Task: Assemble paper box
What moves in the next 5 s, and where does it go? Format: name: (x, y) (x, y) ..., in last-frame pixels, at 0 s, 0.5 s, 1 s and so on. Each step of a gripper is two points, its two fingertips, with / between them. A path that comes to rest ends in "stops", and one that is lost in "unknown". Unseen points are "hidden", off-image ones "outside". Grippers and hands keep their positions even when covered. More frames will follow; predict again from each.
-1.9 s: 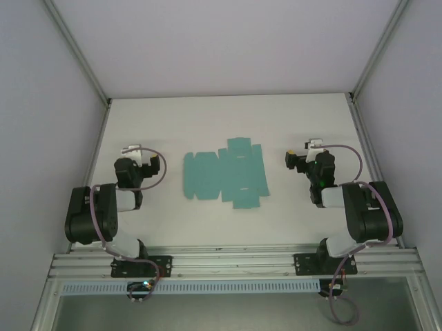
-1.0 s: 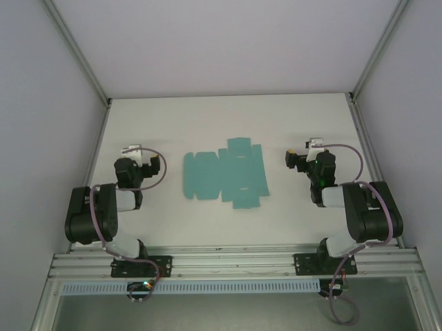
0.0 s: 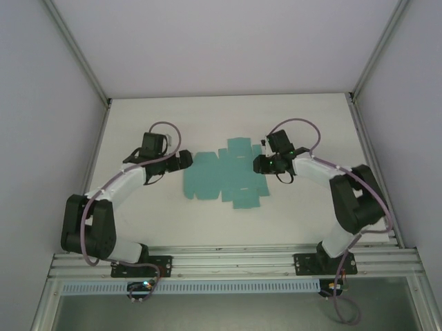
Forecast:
teal paper box: (226, 174) (223, 172) (223, 167) (228, 149) (229, 142) (230, 154) (235, 188) (227, 188) (224, 188) (224, 185) (224, 183)
robot's left gripper: (167, 162)/(188, 156) (182, 174)/(198, 168) (197, 162)/(200, 161) (202, 145)/(202, 145) (198, 140)/(198, 140) (180, 142)/(192, 141) (160, 163)/(181, 155) (204, 137)/(213, 132) (217, 146)/(225, 142) (223, 149)/(229, 145) (228, 148)/(228, 148)
robot's right gripper: (256, 165)/(263, 165) (253, 170)/(256, 171) (251, 170)/(254, 170) (259, 160)/(271, 165) (264, 143)/(265, 144) (259, 146)/(259, 146) (254, 162)/(254, 162) (241, 157)/(241, 157) stops

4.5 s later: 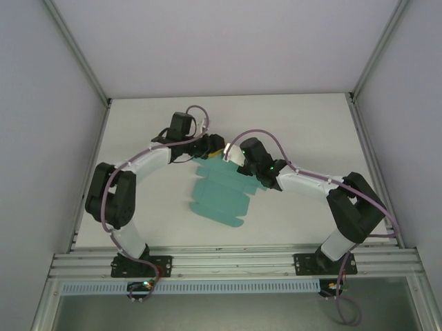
teal paper box: (224, 185) (224, 183) (224, 181) (224, 179) (223, 180) (222, 180) (224, 176) (226, 174) stops
robot's left gripper: (223, 149)/(229, 145) (228, 148)/(228, 148) (191, 154)/(209, 147) (175, 182)/(190, 174) (193, 171)/(203, 167) (208, 169)/(210, 168) (205, 171)/(213, 168) (197, 179)/(205, 177) (206, 181)/(206, 181) (197, 182)/(205, 180) (161, 160)/(175, 151)
robot's right gripper: (240, 152)/(240, 152) (241, 154)/(241, 154) (242, 154)/(242, 153) (244, 151)/(244, 151) (242, 151)/(242, 151) (241, 153)/(242, 153) (242, 152)/(243, 152) (243, 140)/(243, 140) (236, 152)/(236, 152) (237, 158)/(237, 158) (233, 147)/(233, 147)

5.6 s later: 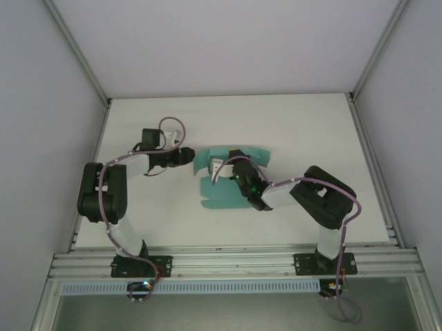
teal paper box: (229, 175) (232, 176) (233, 179) (233, 180) (233, 180) (233, 181) (235, 182) (233, 184) (232, 183) (232, 185) (229, 186)
robot's left gripper: (190, 156)/(198, 154) (204, 168)/(211, 170) (209, 160)/(215, 164) (209, 166)/(216, 170) (212, 165)/(217, 168) (212, 164)/(221, 170) (215, 164)/(225, 171) (219, 165)/(221, 166) (218, 161)/(219, 162) (221, 160)/(222, 161) (216, 163)/(222, 168)
robot's right gripper: (232, 149)/(232, 149) (233, 150)/(233, 150) (234, 152)/(234, 152) (234, 152)/(234, 152) (233, 153)/(233, 153) (233, 156)/(233, 155) (233, 156)/(233, 156) (234, 158)/(235, 157) (233, 162)/(245, 145) (230, 150)/(242, 140) (227, 166)/(236, 158)

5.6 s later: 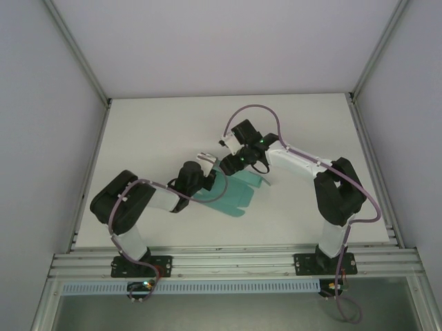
teal paper box: (227, 188) (223, 180) (221, 175) (222, 172) (219, 165) (219, 164) (219, 165) (215, 167) (214, 171) (217, 172) (220, 169)
robot's left gripper: (214, 164)/(214, 164) (206, 155)/(207, 156) (202, 157)/(203, 158) (200, 158)/(201, 158) (195, 153)/(196, 152) (198, 155)/(199, 155) (198, 155)/(199, 155) (193, 157)/(194, 157) (193, 160)/(193, 160) (196, 159)/(196, 159) (200, 158)/(201, 158)
robot's right gripper: (223, 167)/(233, 159) (244, 150)/(267, 141) (244, 154)/(266, 145) (235, 145)/(256, 139) (255, 149)/(278, 144) (256, 152)/(278, 148) (232, 150)/(251, 141) (243, 156)/(264, 146) (262, 140)/(276, 132) (237, 160)/(243, 151) (231, 154)/(238, 146)

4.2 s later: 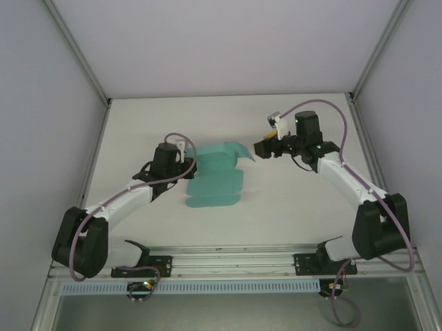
teal paper box: (215, 173) (218, 171) (221, 169) (224, 165) (224, 162) (227, 162) (225, 162) (224, 164) (226, 163) (229, 162) (230, 161)
robot's left gripper: (194, 161)/(195, 161) (197, 159)/(197, 159) (201, 158)/(202, 158) (202, 160)/(203, 160) (198, 154)/(199, 154) (203, 157)/(204, 157) (199, 158)/(200, 157) (201, 157)/(201, 157) (202, 158)/(203, 158) (204, 158)/(204, 157) (205, 159)/(206, 158)
robot's right gripper: (252, 144)/(263, 137) (233, 165)/(238, 156) (230, 150)/(238, 142) (237, 137)/(238, 136) (237, 131)/(238, 131) (238, 137)/(248, 132) (234, 151)/(254, 136) (254, 137)/(273, 124) (243, 144)/(252, 134) (234, 146)/(239, 140) (239, 137)/(241, 136)

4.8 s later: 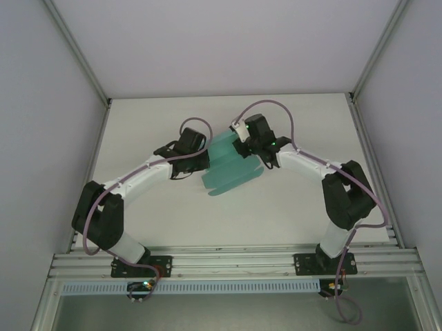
teal paper box: (230, 161) (231, 161) (232, 158) (231, 153) (227, 155) (221, 168) (216, 189) (216, 186) (220, 182) (225, 180) (225, 180)
robot's left gripper: (204, 159)/(205, 159) (206, 157)/(207, 157) (207, 157)/(208, 157) (205, 149)/(206, 149) (203, 155)/(204, 154) (203, 155)/(203, 155) (208, 173)/(208, 174) (210, 168)/(211, 169) (215, 161)/(217, 167) (217, 145)/(226, 168) (166, 126)/(191, 131)
robot's right gripper: (237, 140)/(240, 138) (238, 136)/(241, 135) (240, 136)/(241, 136) (243, 124)/(244, 124) (238, 138)/(245, 134) (235, 145)/(255, 132) (268, 146)/(291, 141) (269, 155)/(291, 151) (272, 161)/(294, 158) (272, 161)/(294, 156) (239, 156)/(251, 139)

